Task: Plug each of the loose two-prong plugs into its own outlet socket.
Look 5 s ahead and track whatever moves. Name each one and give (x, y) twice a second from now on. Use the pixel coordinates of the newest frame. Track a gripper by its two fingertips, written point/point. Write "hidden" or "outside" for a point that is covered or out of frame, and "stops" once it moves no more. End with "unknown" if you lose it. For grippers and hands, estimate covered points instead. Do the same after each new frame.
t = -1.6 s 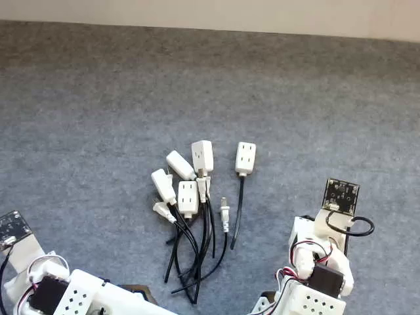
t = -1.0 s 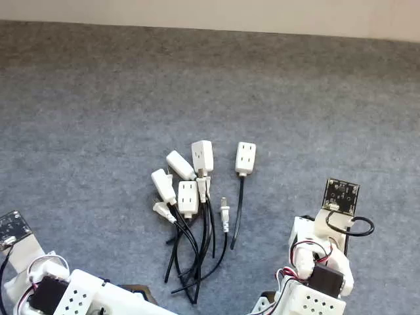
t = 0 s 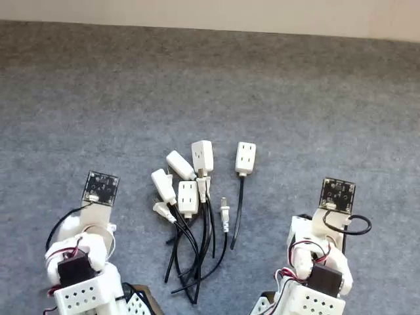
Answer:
white outlet socket with black cord: (164, 187) (164, 187) (164, 187) (162, 188) (156, 187) (150, 185) hidden hidden hidden (140, 182) (140, 182)
white outlet socket with black cord: (181, 166) (181, 166) (181, 166) (181, 166) (181, 166) (181, 166) hidden hidden hidden (198, 154) (198, 154)
white outlet socket with black cord: (203, 157) (203, 157) (203, 157) (203, 157) (203, 157) (203, 157) (203, 157) (211, 164) (225, 174) (239, 185) (241, 187)
white outlet socket with black cord: (188, 199) (188, 199) (188, 199) (188, 199) (188, 199) (188, 199) (188, 199) (176, 177) (157, 141) (138, 104) (73, 169)
white two-prong plug with black cord: (164, 211) (164, 211) (164, 211) (162, 213) (158, 215) (155, 216) (155, 216) (150, 217) (142, 220) (134, 223) (133, 223)
white two-prong plug with black cord: (169, 183) (169, 183) (169, 183) hidden hidden (169, 183) hidden hidden hidden (156, 177) (156, 177)
left gripper: (87, 226)/(94, 228) (94, 199)/(102, 200) (100, 171)/(110, 172) (133, 188)/(143, 188) (151, 192)/(161, 191) (134, 169)/(147, 173) (159, 190)/(178, 198) (163, 183)/(182, 193) (141, 148)/(157, 159) (120, 112)/(132, 125) (58, 172)/(68, 185)

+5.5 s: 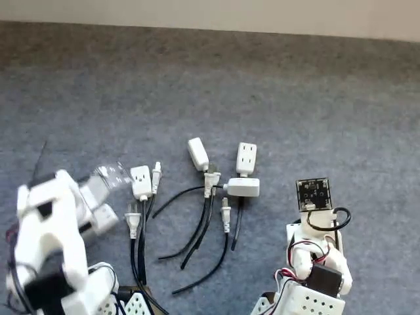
white outlet socket with black cord: (140, 182) (140, 182) (140, 182) (141, 183) (142, 183) (136, 183) (148, 186) (168, 164) (186, 121) stops
white outlet socket with black cord: (198, 154) (198, 154) (198, 154) (198, 154) (198, 154) (198, 154) (198, 154) (212, 151) (215, 150) hidden hidden
white outlet socket with black cord: (101, 220) hidden (121, 242) (121, 242) (121, 242) (121, 242) (121, 242) hidden (117, 235) hidden hidden
white two-prong plug with black cord: (156, 177) (156, 177) (156, 177) (156, 177) hidden (151, 178) (167, 179) (192, 165) (206, 122) (204, 123) (202, 124)
white two-prong plug with black cord: (208, 182) (208, 182) (208, 182) (208, 182) (208, 182) (208, 182) (208, 182) (204, 181) (200, 179) hidden hidden
left gripper: (87, 220)/(97, 235) (110, 235)/(118, 253) (100, 226)/(110, 249) (116, 180)/(129, 197) (130, 179)/(152, 191) (125, 171)/(148, 179) (141, 192)/(165, 199) (162, 175)/(177, 180) (176, 133)/(188, 136) (182, 163)/(197, 175) (189, 193)/(207, 213)

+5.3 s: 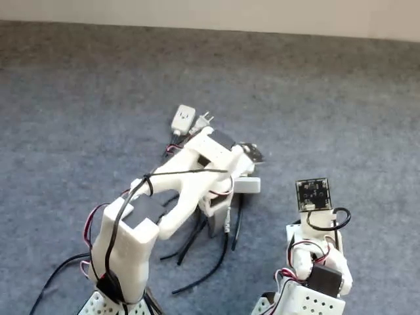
white outlet socket with black cord: (243, 185) (229, 169) (221, 159) stops
white outlet socket with black cord: hidden hidden hidden (116, 234) (116, 234) (117, 234) (117, 234) (119, 220) hidden hidden hidden
left gripper: (193, 211)/(213, 236) (189, 163)/(202, 175) (184, 134)/(198, 145) (113, 133)/(126, 150) (68, 184)/(81, 206) (81, 223)/(94, 245) (100, 228)/(110, 247) (109, 217)/(117, 233) (145, 209)/(151, 225) (174, 204)/(180, 222) (181, 195)/(189, 215)

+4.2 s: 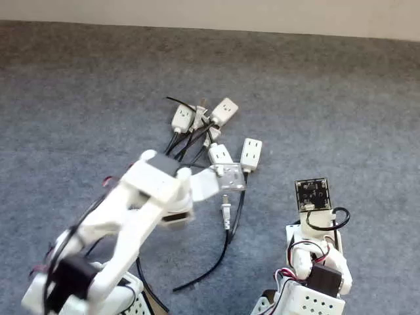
left gripper: (169, 210)/(175, 226) (177, 200)/(183, 220) (184, 191)/(192, 213) (162, 169)/(176, 184) (117, 152)/(140, 151) (105, 154)/(130, 150) (96, 152)/(119, 147) stops
right gripper: (307, 222)/(316, 222) (307, 222)/(316, 222) (307, 222)/(316, 222) (305, 223)/(314, 223) (297, 219)/(307, 217) (267, 214)/(280, 210) (222, 221)/(236, 214) (219, 221)/(233, 214) (220, 225)/(234, 219) stops

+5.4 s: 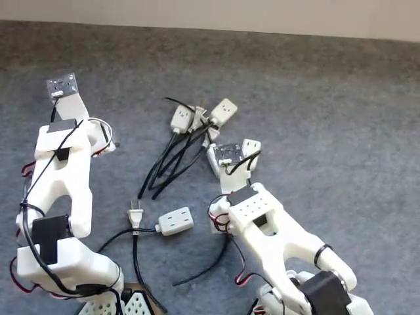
white outlet socket with black cord: (250, 156) (257, 153) (278, 146) (321, 158) (310, 137) (298, 132) (289, 133) (283, 136) (282, 138) (279, 139) (276, 140)
white two-prong plug with black cord: hidden hidden hidden hidden hidden hidden hidden (295, 179) (292, 179) (286, 178) (282, 183)
left gripper: (96, 151)/(119, 145) (96, 151)/(119, 145) (96, 151)/(119, 145) (101, 155)/(124, 151) (104, 155)/(127, 151) (105, 154)/(128, 150) (105, 154)/(128, 150) (105, 154)/(128, 150) (105, 154)/(128, 150) (105, 154)/(128, 150) (105, 156)/(129, 155)
right gripper: (224, 222)/(234, 219) (249, 212)/(257, 208) (309, 187)/(317, 183) (373, 197)/(380, 193) (341, 186)/(349, 182) (314, 186)/(323, 182) (295, 192)/(303, 187) (291, 205)/(306, 187) (295, 196)/(306, 187) (290, 194)/(300, 187) (286, 196)/(295, 189)

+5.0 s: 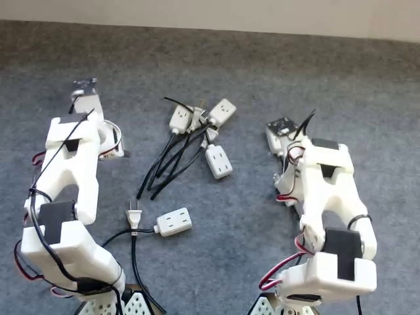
white two-prong plug with black cord: (282, 183) hidden hidden hidden (193, 213) (195, 203) (200, 191) (202, 196) (203, 202) (204, 205) hidden
left gripper: (105, 156)/(129, 155) (129, 138)/(156, 144) (128, 154)/(178, 171) (126, 174)/(181, 185) (126, 176)/(182, 188) (129, 177)/(184, 189) (140, 180)/(193, 198) (141, 180)/(193, 196) (142, 179)/(193, 195) (129, 175)/(177, 186) (97, 165)/(137, 167)
right gripper: (286, 196)/(295, 189) (293, 184)/(302, 179) (222, 197)/(229, 190) (211, 211)/(218, 205) (198, 220)/(204, 213) (201, 211)/(207, 204) (206, 198)/(212, 191) (207, 203)/(212, 196) (207, 208)/(213, 201) (204, 207)/(210, 200) (195, 198)/(202, 191)

